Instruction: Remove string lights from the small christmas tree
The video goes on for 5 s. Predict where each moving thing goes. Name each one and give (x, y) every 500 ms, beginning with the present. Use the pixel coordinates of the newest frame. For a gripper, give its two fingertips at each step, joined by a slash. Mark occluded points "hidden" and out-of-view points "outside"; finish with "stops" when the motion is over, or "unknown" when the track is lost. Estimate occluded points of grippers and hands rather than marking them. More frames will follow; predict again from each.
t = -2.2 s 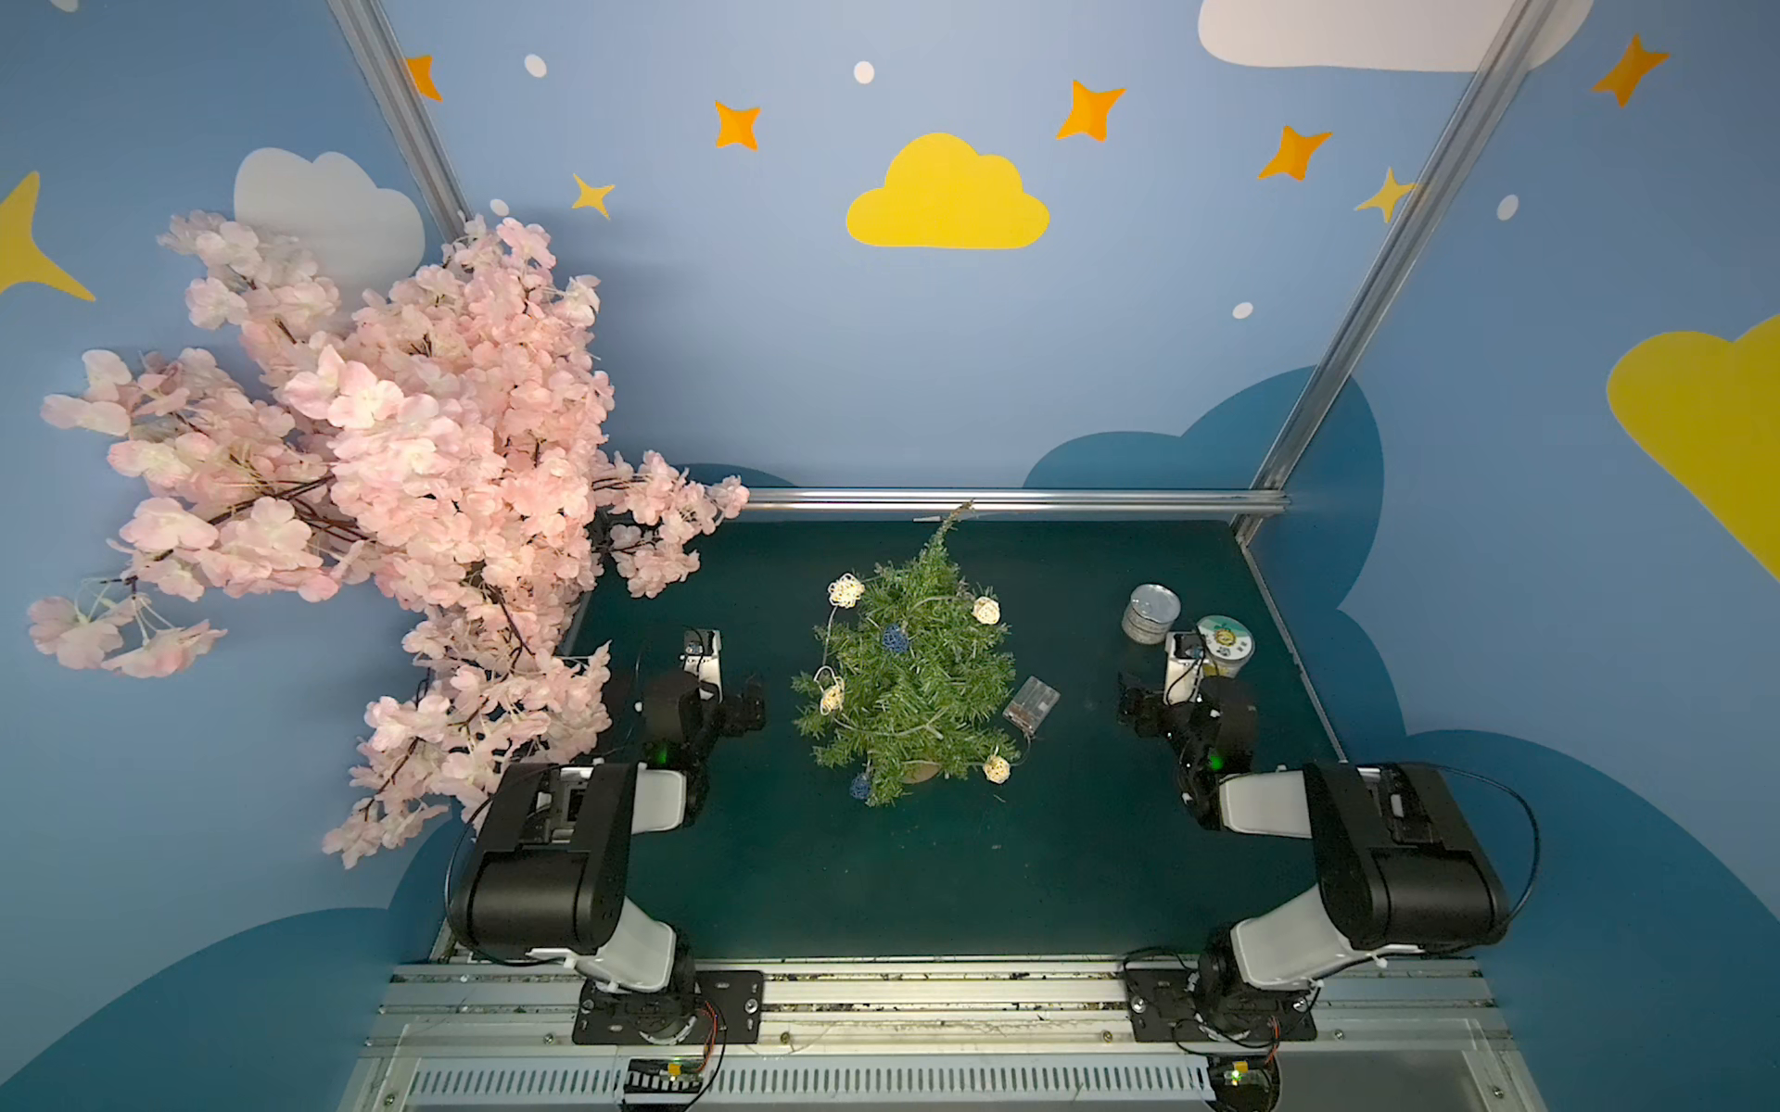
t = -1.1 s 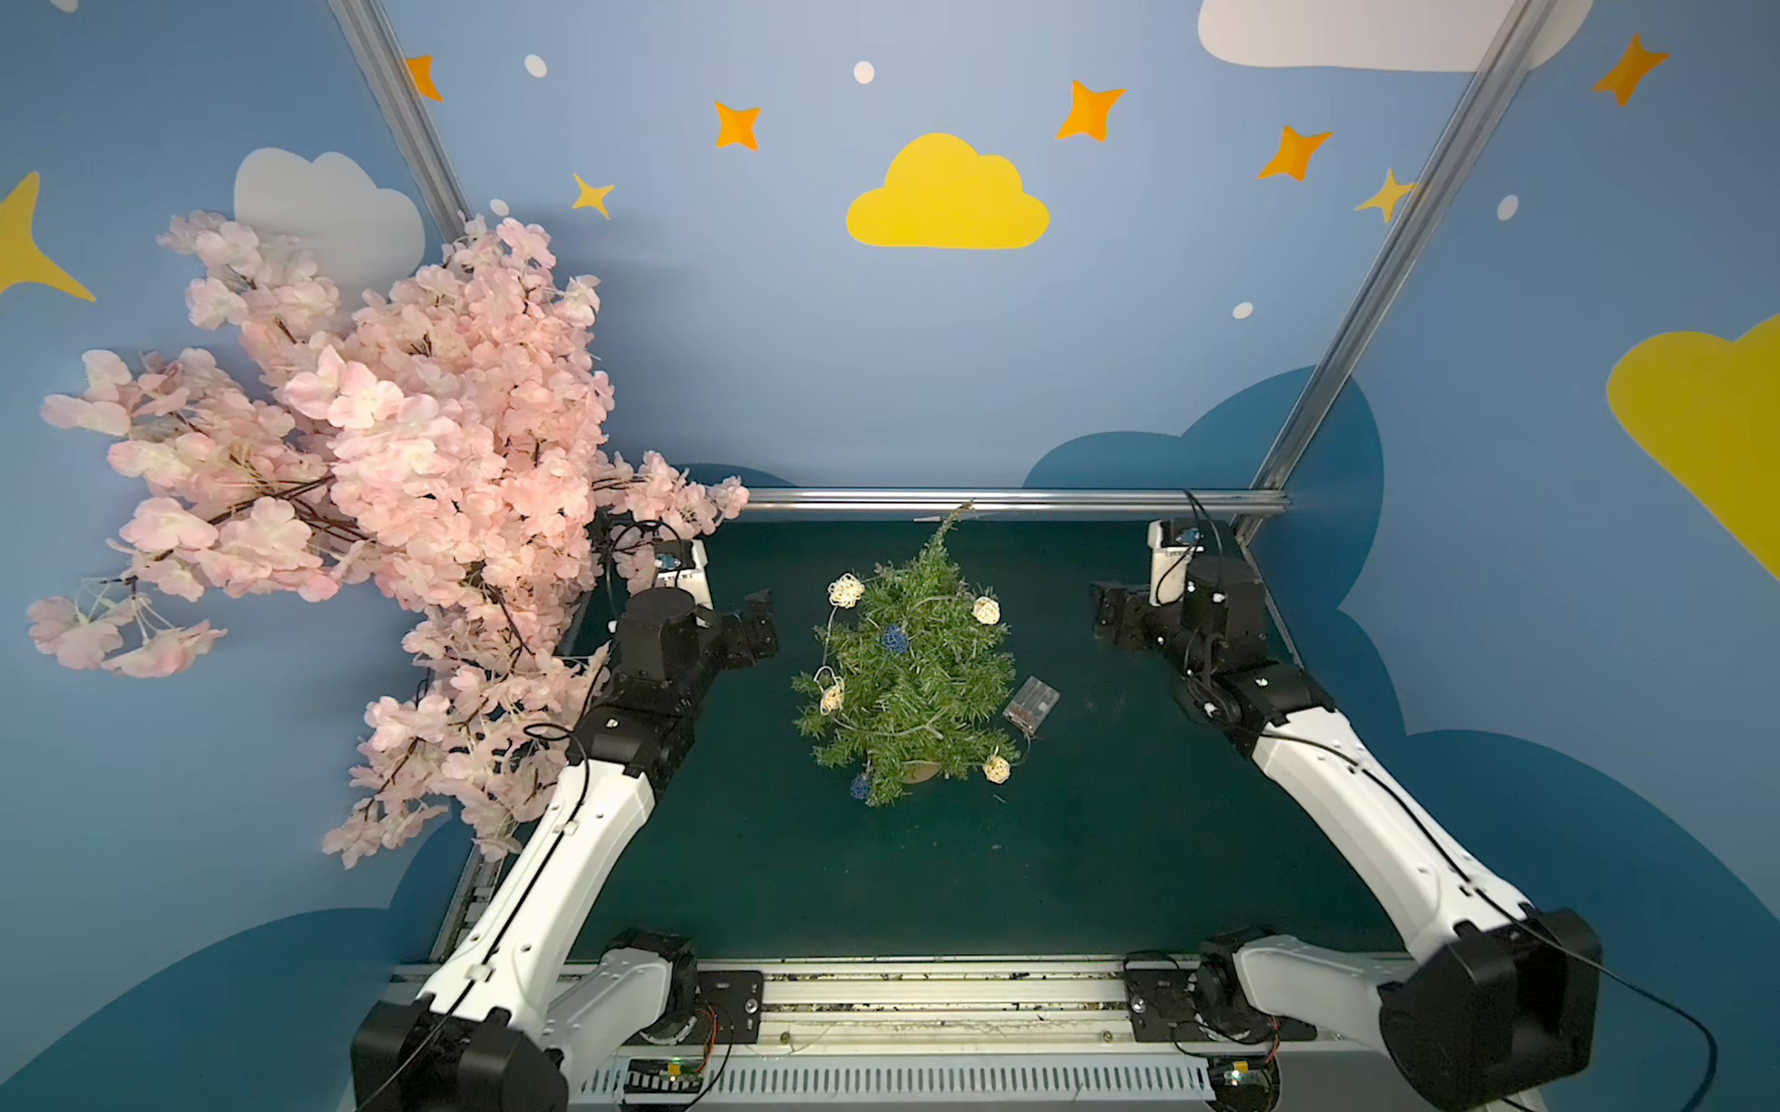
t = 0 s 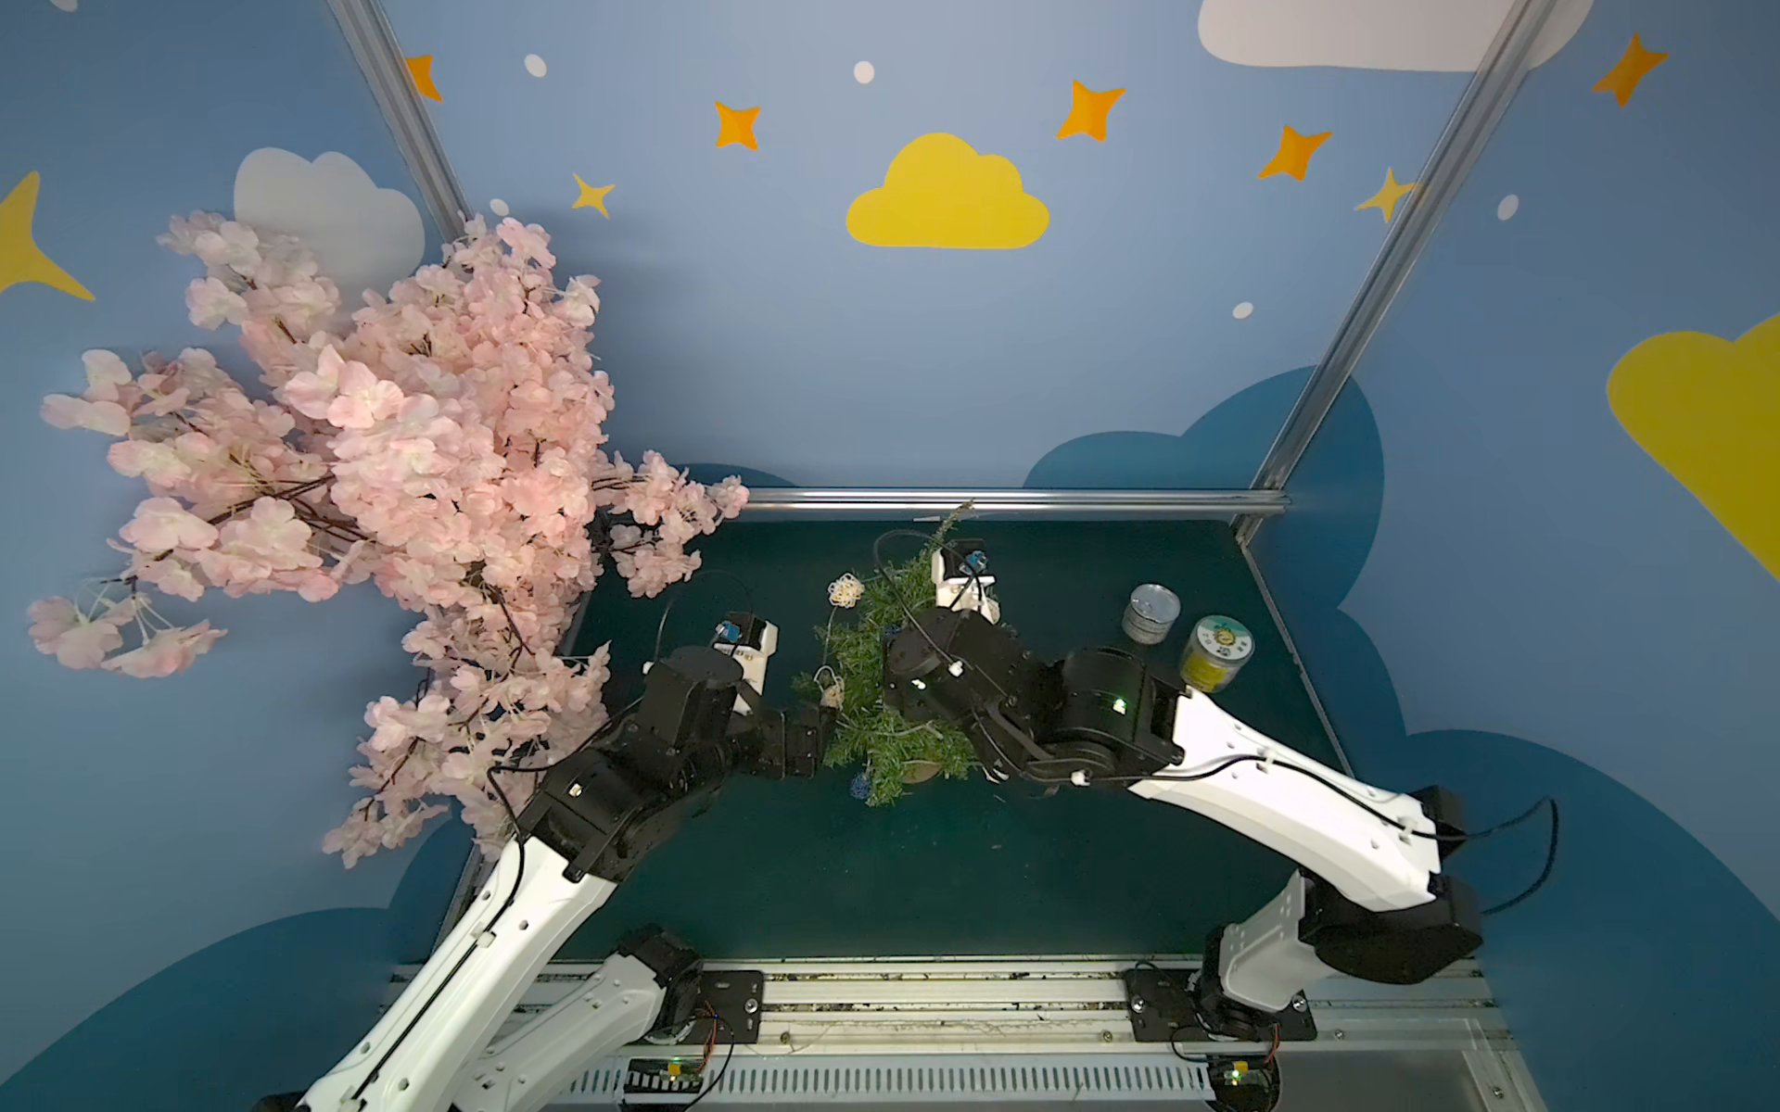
string lights with rattan balls: (921, 687) (921, 687) (921, 687) (921, 687) (921, 687) (929, 684) (934, 676) (932, 662) (923, 648) (915, 642) (910, 640)
left gripper: (851, 723)/(851, 748) (841, 731)/(841, 756) (834, 736)/(834, 761) (835, 734)/(835, 760) (843, 728)/(843, 756) (845, 728)/(845, 756) (851, 728)/(851, 756) (859, 712)/(859, 739) (840, 637)/(840, 673) (871, 539)/(871, 564) (912, 511)/(910, 525)
right gripper: (884, 653)/(893, 687) (855, 629)/(869, 661) (841, 618)/(858, 647) (856, 609)/(868, 632) (887, 595)/(890, 609) (954, 603)/(957, 614) (1037, 570)/(1037, 581) (996, 475)/(996, 486) (946, 420)/(946, 428) (893, 425)/(893, 434) (867, 420)/(867, 428)

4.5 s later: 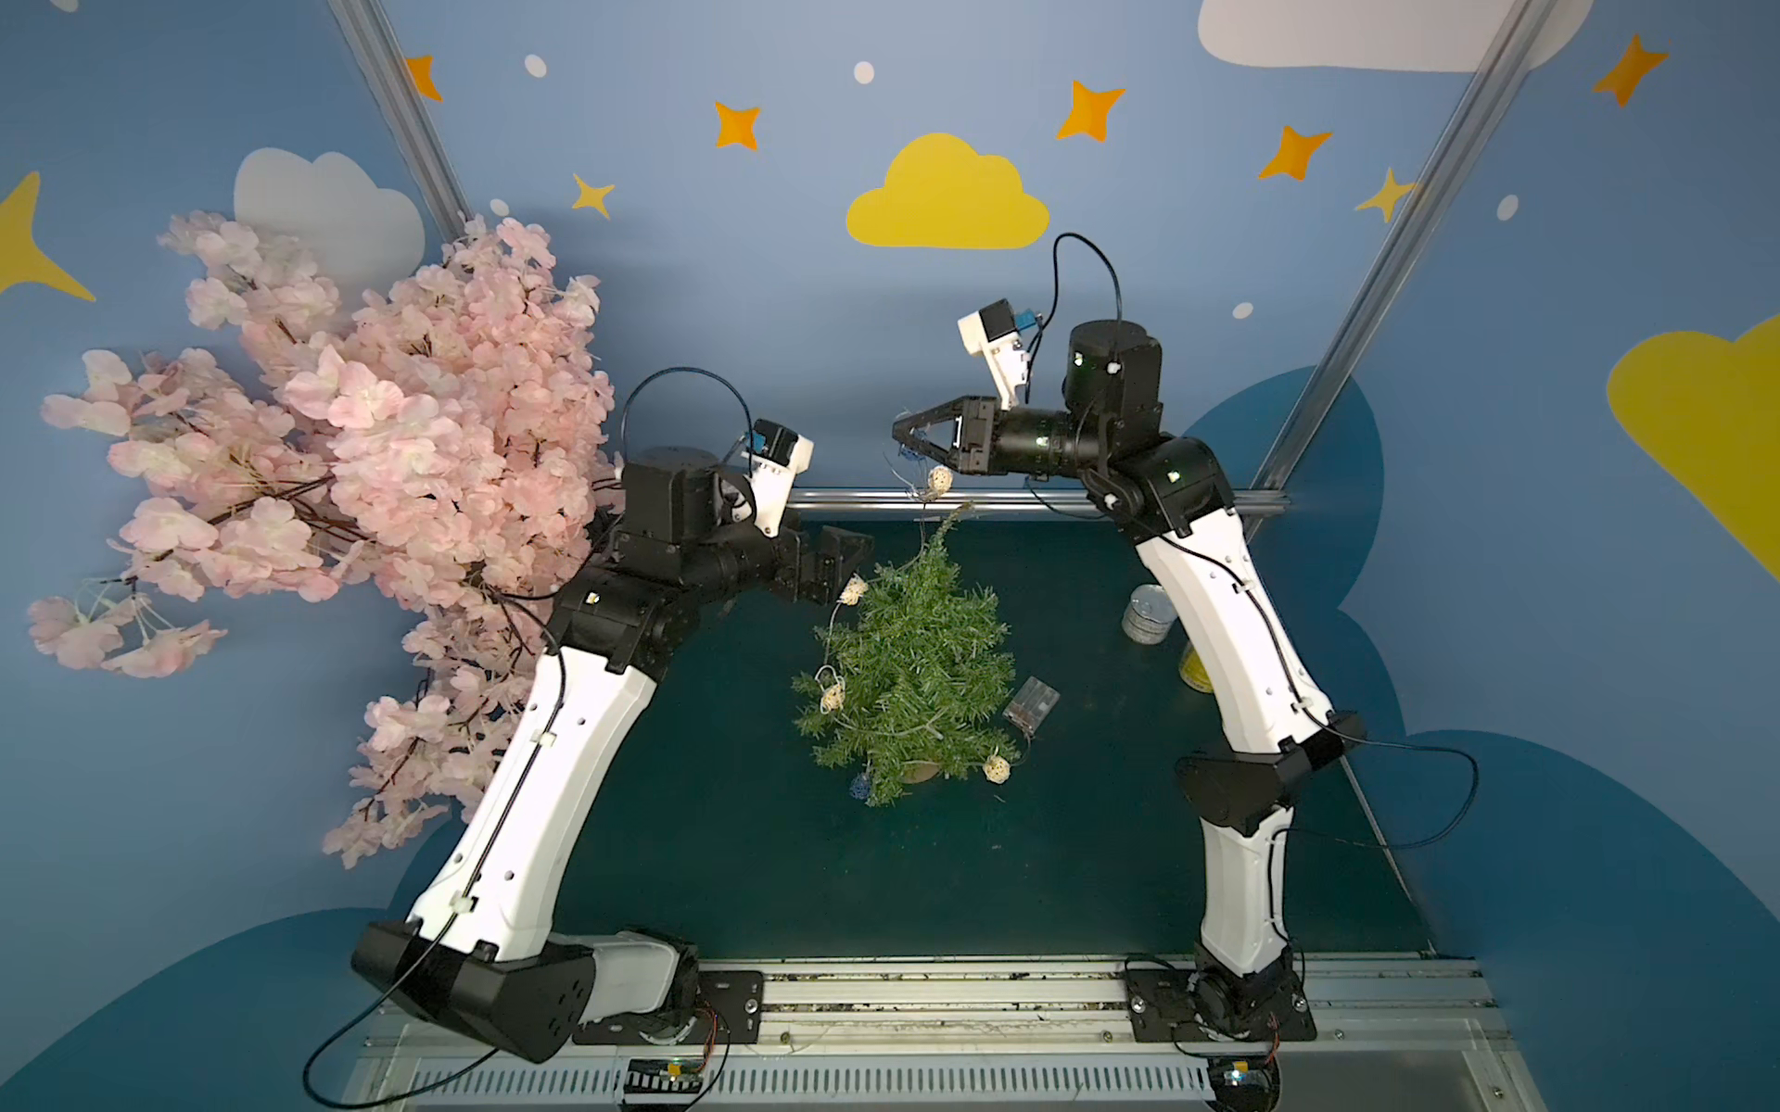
left gripper: (871, 539)/(871, 564) (912, 511)/(910, 525) (934, 500)/(932, 514) (878, 489)/(932, 518) (874, 489)/(939, 522) (873, 479)/(938, 521) (870, 451)/(914, 495) (903, 459)/(937, 502) (925, 470)/(936, 489) (915, 470)/(918, 481) (851, 475)/(854, 486)
right gripper: (893, 425)/(893, 434) (867, 420)/(867, 428) (865, 418)/(865, 426) (863, 416)/(863, 424) (869, 405)/(869, 414) (863, 401)/(863, 409) (854, 403)/(854, 411) (849, 403)/(849, 411) (855, 398)/(856, 409) (879, 400)/(882, 414) (937, 439)/(937, 450)

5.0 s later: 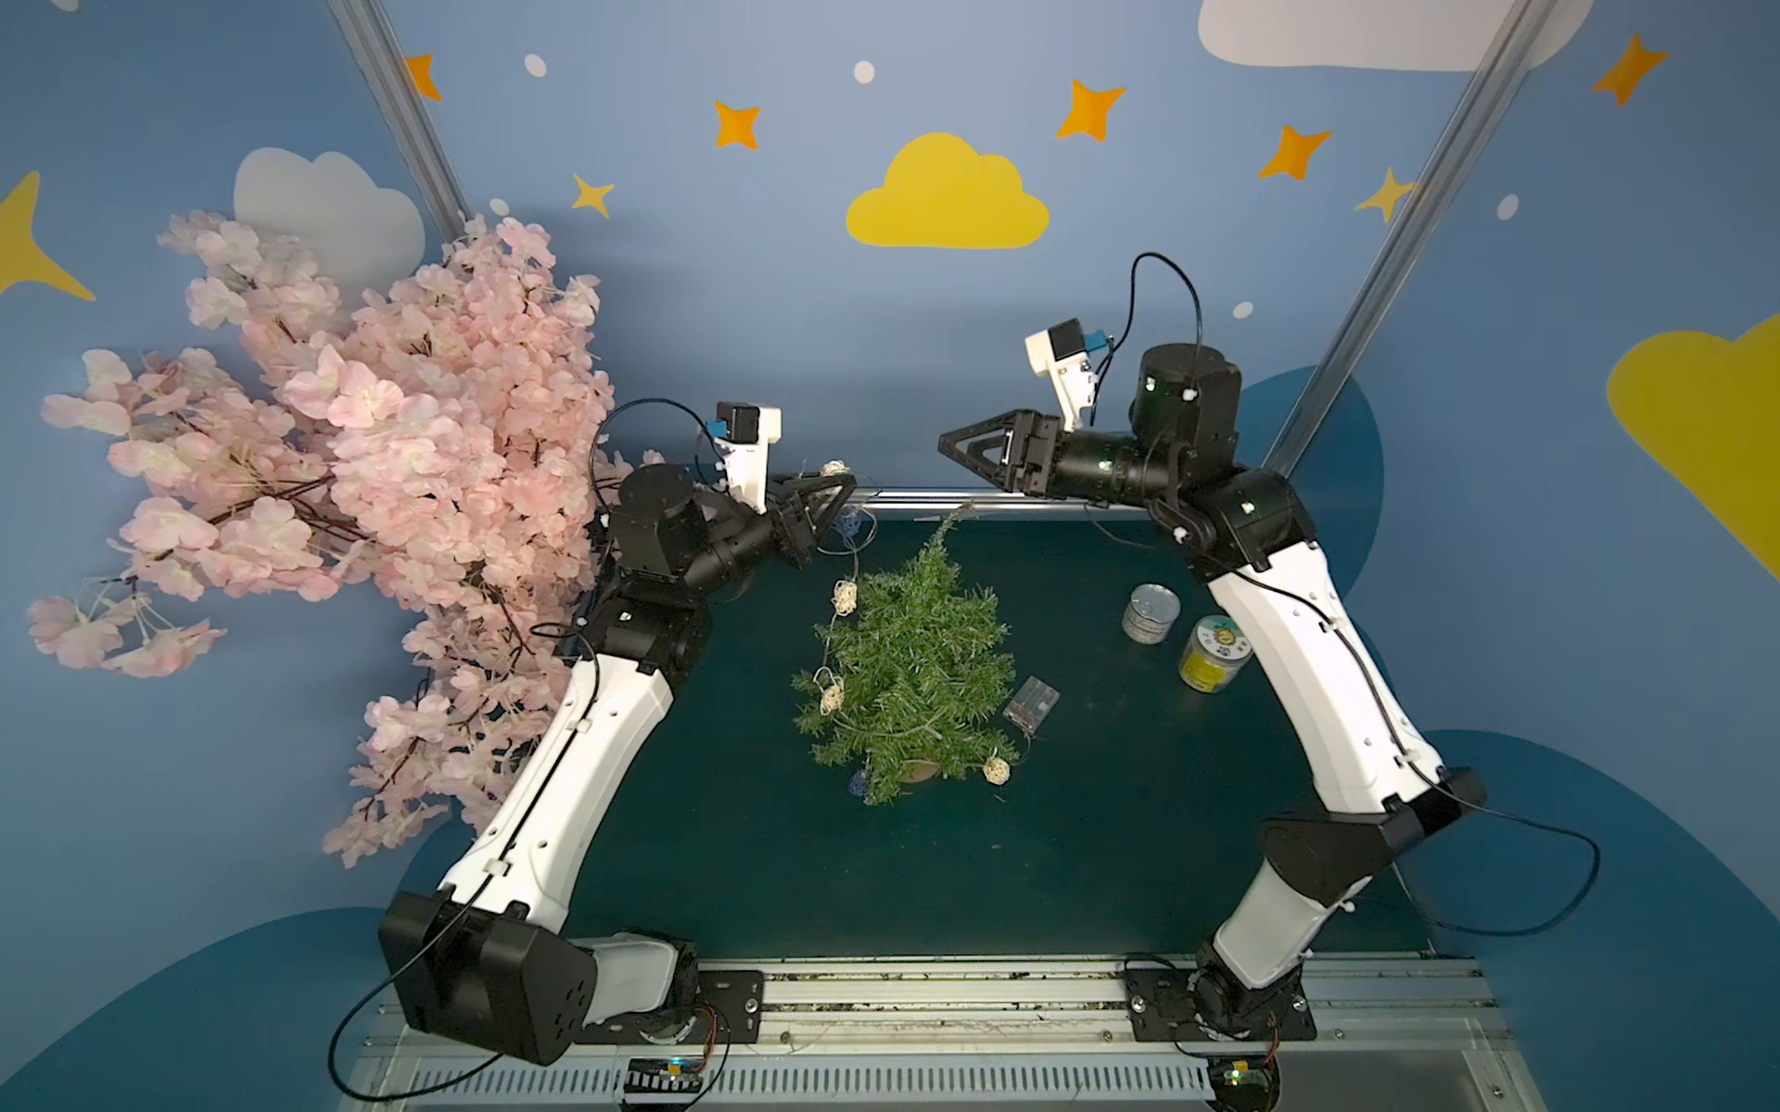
string lights with rattan balls: (898, 648) (890, 651) (887, 659) (889, 650) (883, 653) (873, 676) (857, 715) (863, 725) (912, 712) (986, 676) (1021, 642)
left gripper: (851, 475)/(854, 486) (807, 495)/(809, 506) (784, 537)/(787, 548) (798, 495)/(801, 506) (782, 501)/(786, 512) (743, 567)/(748, 578) (724, 618)/(727, 632) (758, 639)/(761, 651) (890, 615)/(891, 627) (1061, 542)/(1063, 553) (1160, 478)/(1163, 489)
right gripper: (937, 439)/(937, 450) (946, 517)/(943, 539) (946, 570)/(946, 587) (938, 601)/(940, 619) (949, 621)/(952, 638) (962, 642)/(965, 659) (951, 654)/(954, 670) (957, 676)/(960, 693) (944, 708)/(944, 727) (1042, 706)/(1022, 763) (1054, 706)/(1015, 762)

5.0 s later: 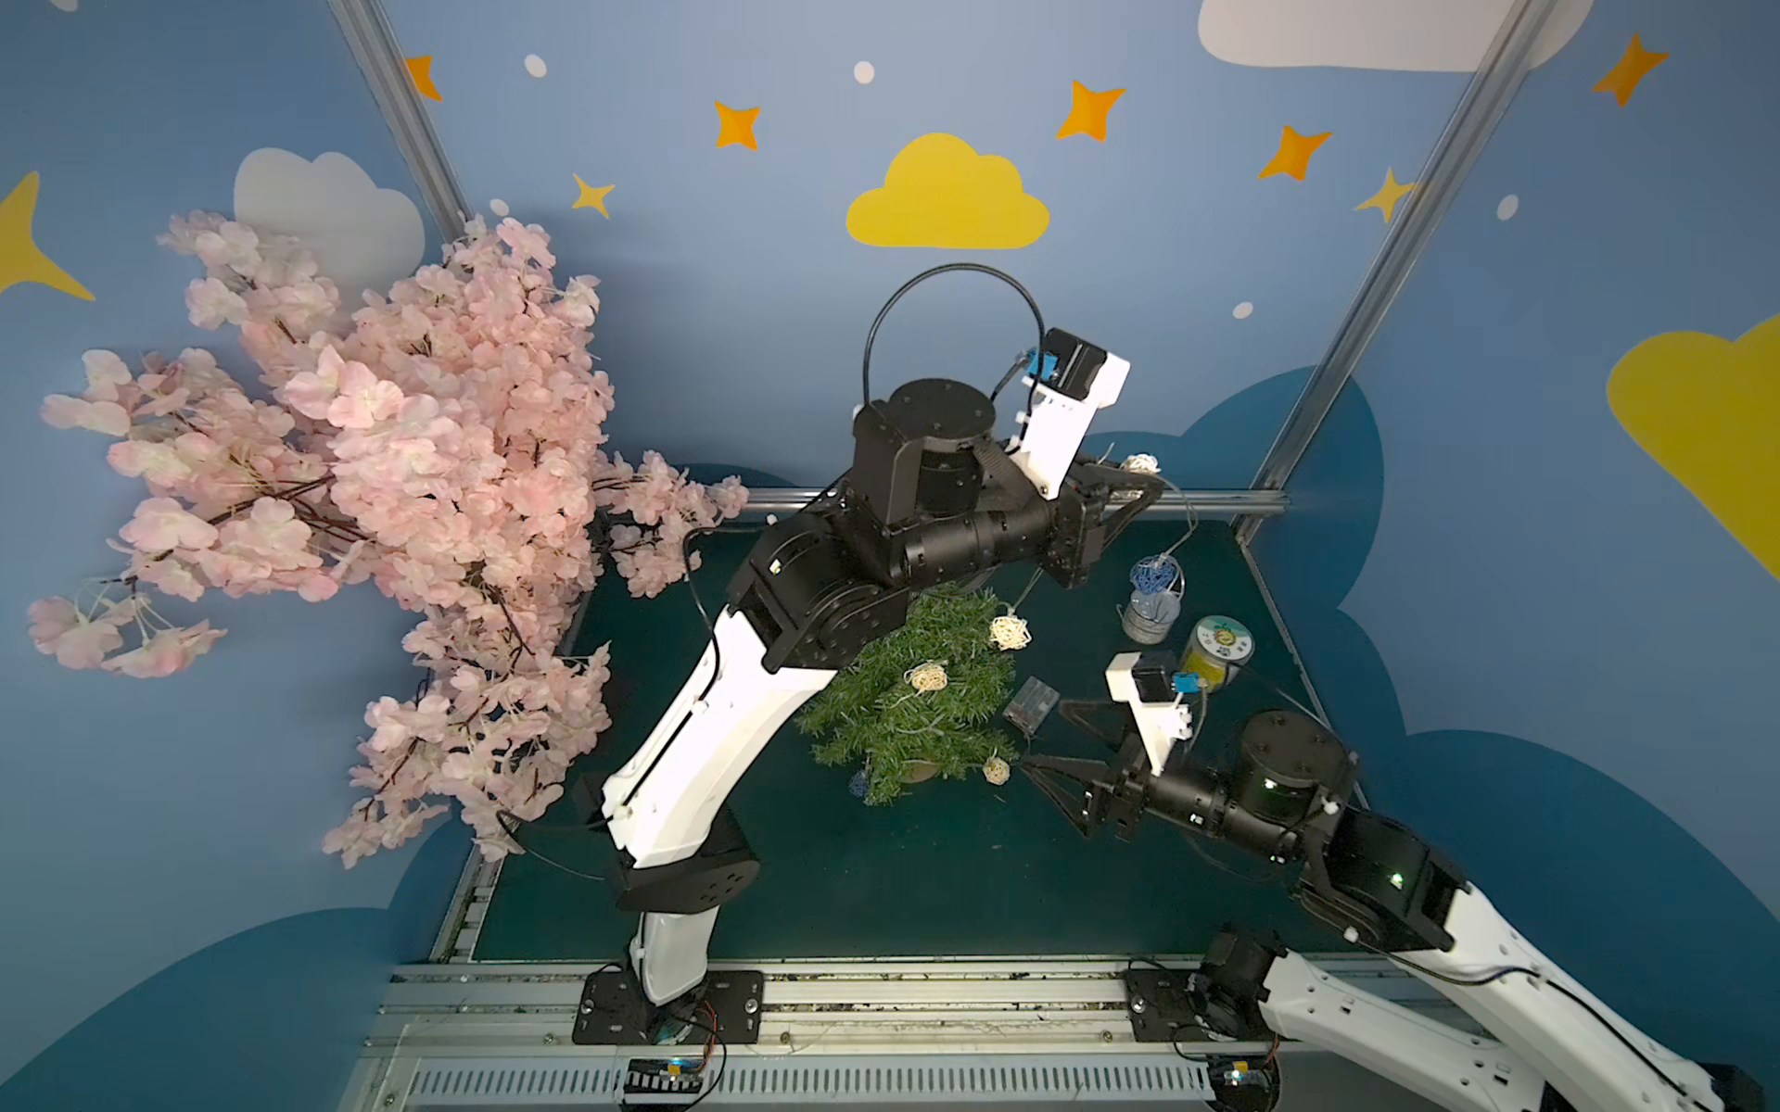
string lights with rattan balls: (1021, 642) (1018, 637) (1012, 637) (1012, 637) (1014, 638) (1023, 646) (1028, 655) (1024, 672) (1008, 694) (975, 713) (932, 725)
left gripper: (1160, 478)/(1163, 489) (1154, 470)/(1157, 481) (1138, 467)/(1140, 478) (1140, 469)/(1143, 480) (1134, 469)/(1137, 480) (1105, 480)/(1107, 491) (1074, 500)/(1077, 512) (1041, 541)/(1044, 552) (1008, 569)/(1011, 580) (986, 581)/(989, 593) (959, 587)/(959, 598)
right gripper: (1054, 706)/(1015, 762) (960, 684)/(937, 734) (1004, 653)/(976, 712) (987, 656)/(952, 687) (956, 662)/(951, 676) (982, 650)/(976, 662) (1020, 648)/(1014, 658) (1080, 660)/(1074, 669) (1081, 672)/(1076, 683) (994, 718)/(992, 729) (914, 763)/(914, 774)

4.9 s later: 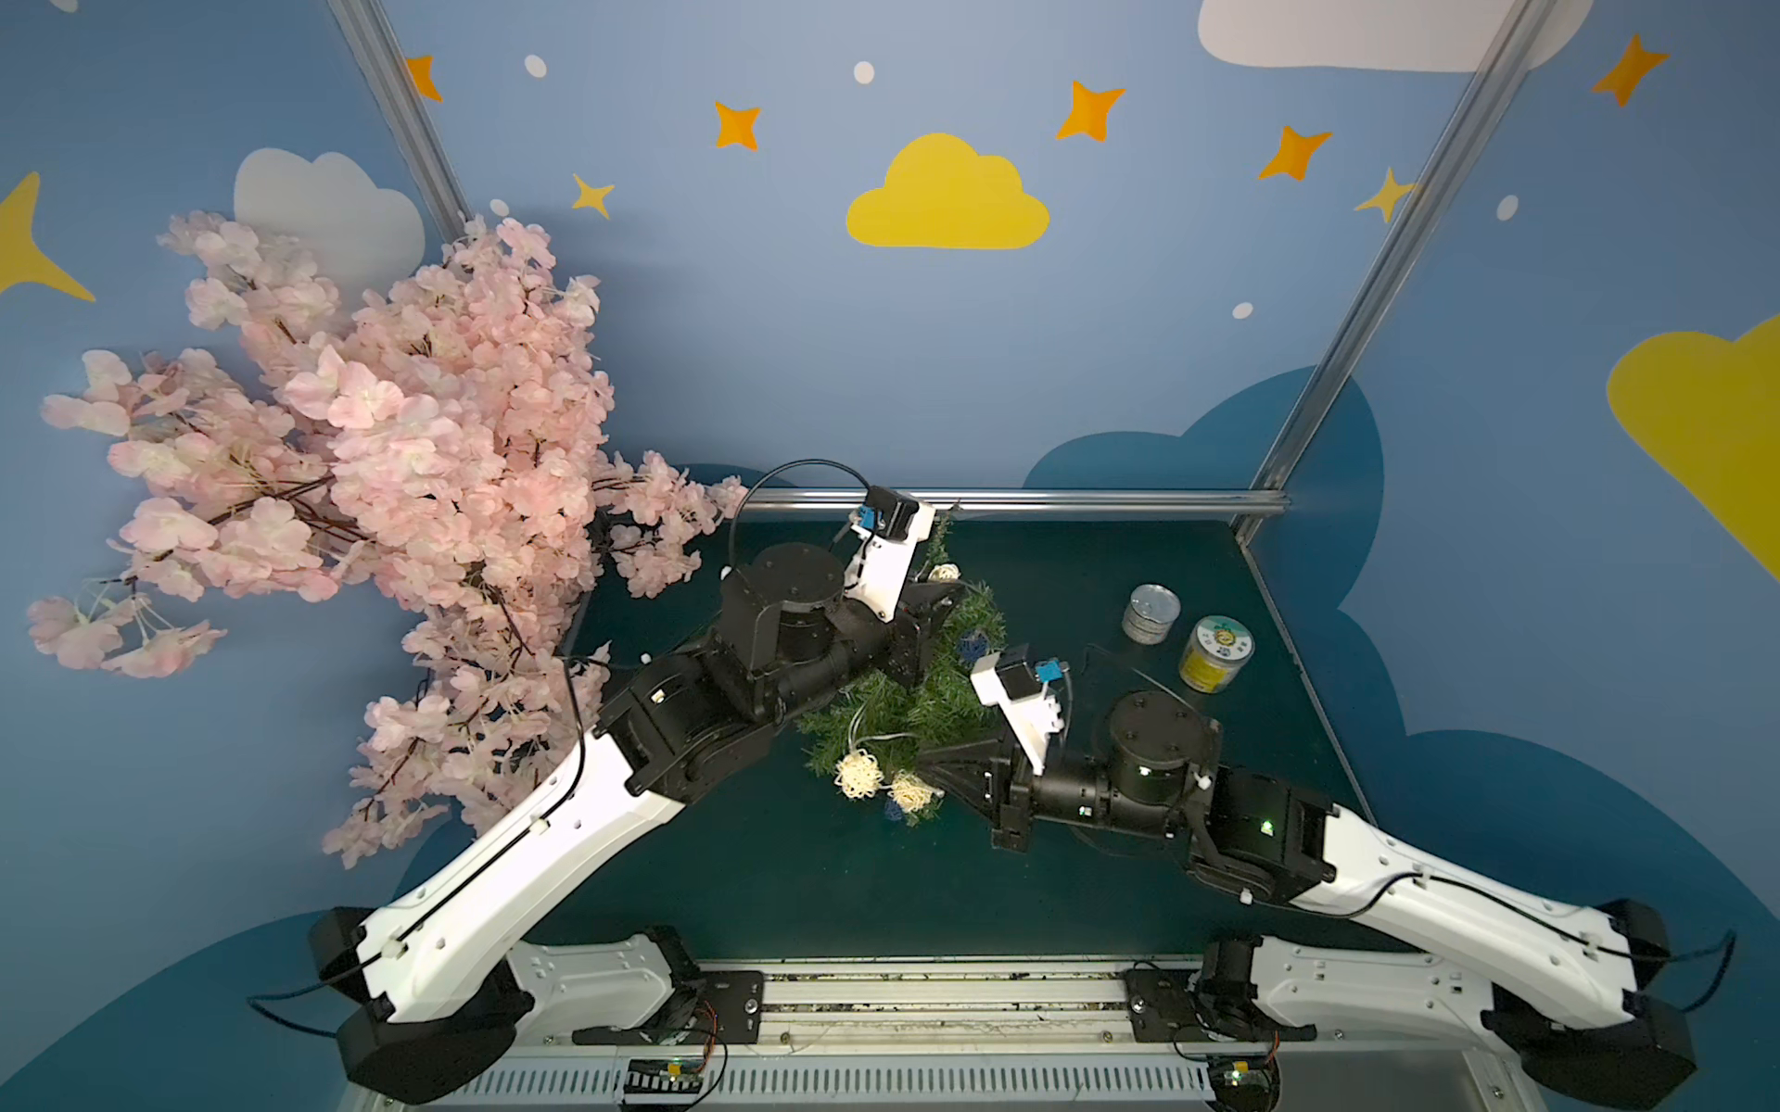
string lights with rattan balls: (932, 723) (934, 738) (966, 743) (1011, 736) (1054, 715) (1067, 677) (1054, 625) (1008, 592) (967, 594) stops
left gripper: (962, 584)/(962, 595) (938, 608)/(940, 619) (960, 633)/(964, 646) (1012, 664)/(1020, 682) (1042, 668)/(1057, 682) (987, 640)/(1011, 647) (891, 563)/(900, 587) (875, 474)/(882, 492) (920, 457)/(924, 468) (936, 441)/(943, 455) (920, 443)/(924, 453)
right gripper: (912, 756)/(912, 767) (927, 805)/(927, 816) (998, 796)/(998, 808) (1091, 725)/(1088, 736) (1144, 638)/(1141, 649) (1185, 544)/(1182, 555) (1142, 441)/(1141, 454) (1044, 374)/(1044, 386) (947, 379)/(947, 390) (908, 393)/(910, 404) (904, 414)/(905, 425)

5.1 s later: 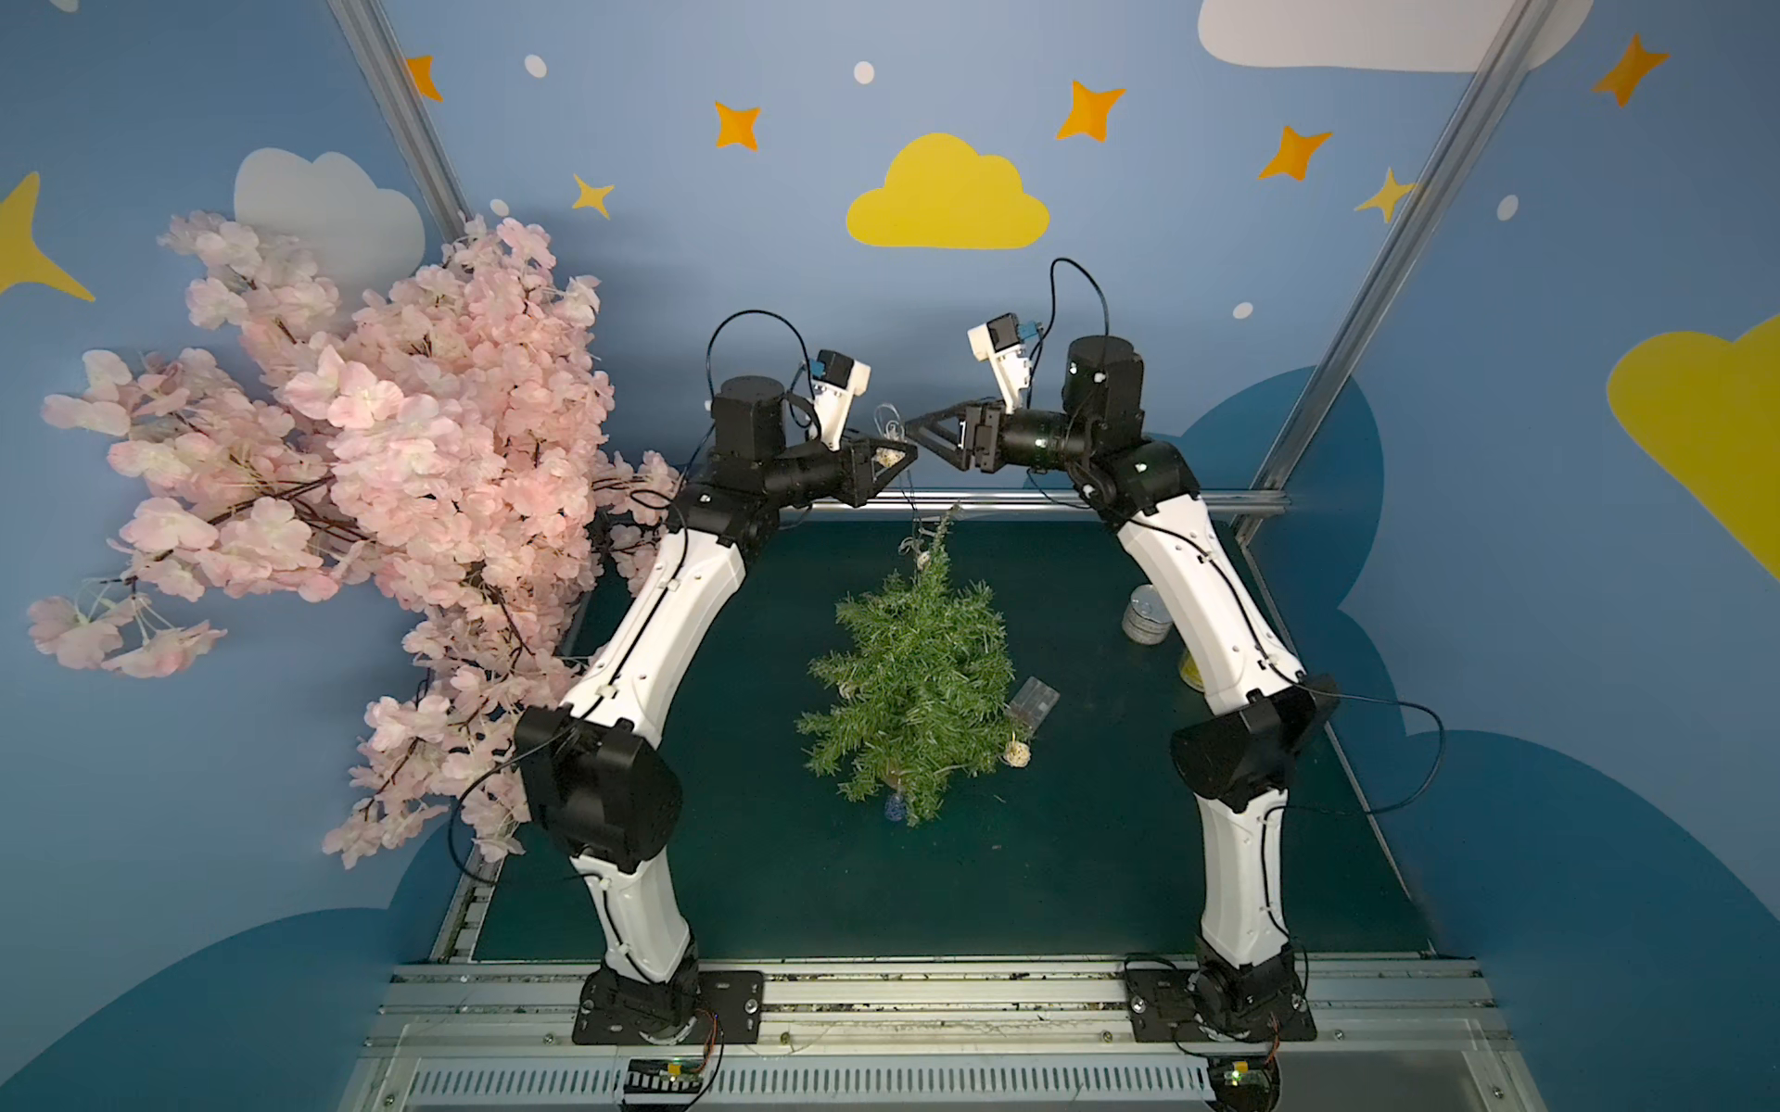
string lights with rattan balls: (954, 600) (884, 609) (832, 635) (817, 658) (811, 723) (788, 709) (793, 727) (793, 731) (779, 732) stops
left gripper: (915, 445)/(918, 453) (787, 423)/(790, 434) (699, 468)/(703, 479) (652, 510)/(658, 521) (674, 575)/(680, 586) (623, 595)/(631, 603) (626, 615)/(634, 624) (614, 644)/(622, 652) (602, 649)/(611, 657) stops
right gripper: (904, 420)/(904, 431) (951, 470)/(951, 484) (950, 559)/(936, 594) (949, 636)/(928, 678) (875, 682)/(865, 709) (872, 665)/(863, 687) (874, 661)/(866, 681) (872, 674)/(863, 693) (870, 685)/(862, 704) stops

